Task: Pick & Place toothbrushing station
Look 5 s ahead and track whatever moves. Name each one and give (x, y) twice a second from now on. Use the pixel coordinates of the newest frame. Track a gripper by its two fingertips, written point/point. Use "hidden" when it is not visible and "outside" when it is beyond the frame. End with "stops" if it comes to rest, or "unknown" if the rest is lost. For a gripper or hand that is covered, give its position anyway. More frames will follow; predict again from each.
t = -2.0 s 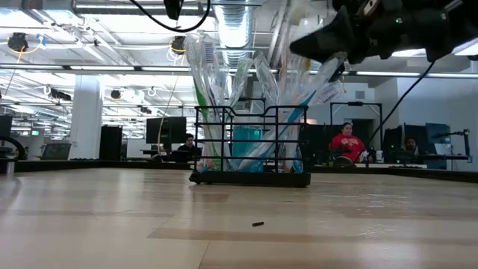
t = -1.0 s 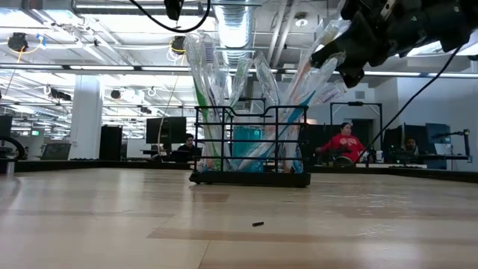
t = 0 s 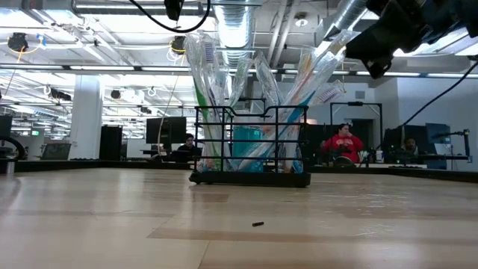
orange toothbrush in clear wrapper: (307, 94) (304, 93) (299, 94) (294, 97) (291, 103) (290, 107) (291, 107) stops
robot's left gripper: outside outside outside outside outside outside outside (204, 5)/(204, 3) (145, 43)/(144, 41) (133, 71)/(132, 69) (133, 73)/(132, 71)
robot's right gripper: (345, 50)/(343, 55) (344, 44)/(342, 49) (329, 49)/(329, 50) (315, 53)/(315, 53) (307, 67)/(307, 67) (310, 58)/(308, 61) (320, 28)/(316, 35) (338, 7)/(335, 12) (366, 38)/(363, 42) (379, 53)/(376, 58) (378, 72)/(375, 77)

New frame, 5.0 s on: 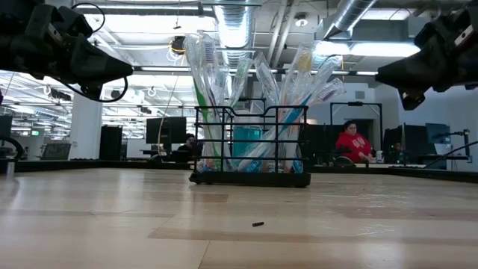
robot's left gripper: (133, 73)/(132, 71) (133, 71)/(133, 69) (133, 55)/(132, 53) (121, 28)/(119, 26) (130, 39)/(128, 37) (132, 49)/(130, 46) (132, 48)/(130, 46) (133, 46)/(130, 44) stops
robot's right gripper: (378, 72)/(375, 77) (378, 74)/(375, 78) (382, 47)/(378, 52) (387, 60)/(382, 63) (385, 52)/(381, 55) (391, 66)/(387, 71) stops

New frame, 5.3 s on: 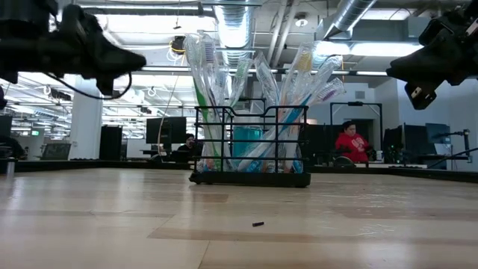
green toothbrush in clear wrapper: hidden hidden hidden hidden hidden hidden hidden hidden hidden (218, 164) (206, 157)
robot's left gripper: (146, 62)/(146, 60) (179, 95)/(179, 94) (199, 122)/(199, 120) (216, 140)/(218, 138) (223, 153)/(225, 152) (229, 145)/(231, 146) (230, 165)/(232, 168) (223, 174)/(223, 178) (212, 179)/(212, 179) (202, 165)/(202, 165) (191, 152)/(191, 152)

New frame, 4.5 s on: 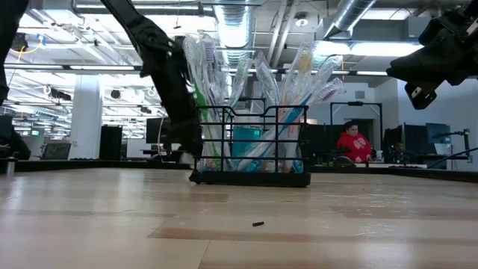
green toothbrush in clear wrapper: (218, 164) (206, 157) (191, 140) (179, 123) (174, 105) (171, 91) (177, 85) (187, 87) (199, 90) (207, 93) (210, 96)
robot's left gripper: (202, 165)/(202, 165) (191, 152)/(191, 152) (173, 122)/(173, 122) (154, 111)/(154, 111) (147, 85)/(147, 85) (142, 70)/(142, 70) (151, 58)/(151, 58) (167, 62)/(167, 62) (182, 54)/(182, 54) (198, 59)/(198, 59) (214, 62)/(214, 62)

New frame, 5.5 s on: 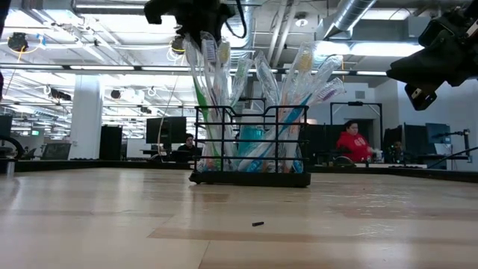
green toothbrush in clear wrapper: (214, 99) (214, 106) (214, 110) stops
robot's left gripper: (220, 67)/(220, 67) (219, 69)/(217, 70) (224, 52)/(221, 52) (205, 32)/(205, 30) (178, 45)/(178, 41) (166, 61)/(165, 57) (159, 82)/(158, 78) (139, 85)/(136, 80) (128, 57)/(122, 50) (130, 69)/(124, 62) (132, 70)/(127, 64)

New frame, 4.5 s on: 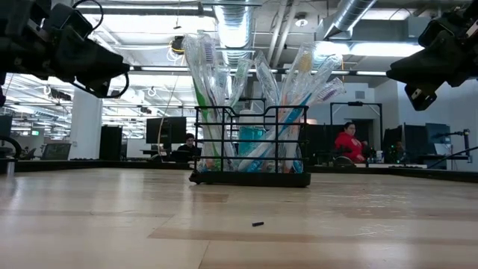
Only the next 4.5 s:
robot's left gripper: (130, 69)/(124, 62) (132, 70)/(127, 64) (128, 61)/(121, 53) (114, 21)/(103, 11) (115, 43)/(105, 34) (117, 56)/(108, 47) (118, 63)/(109, 55) stops

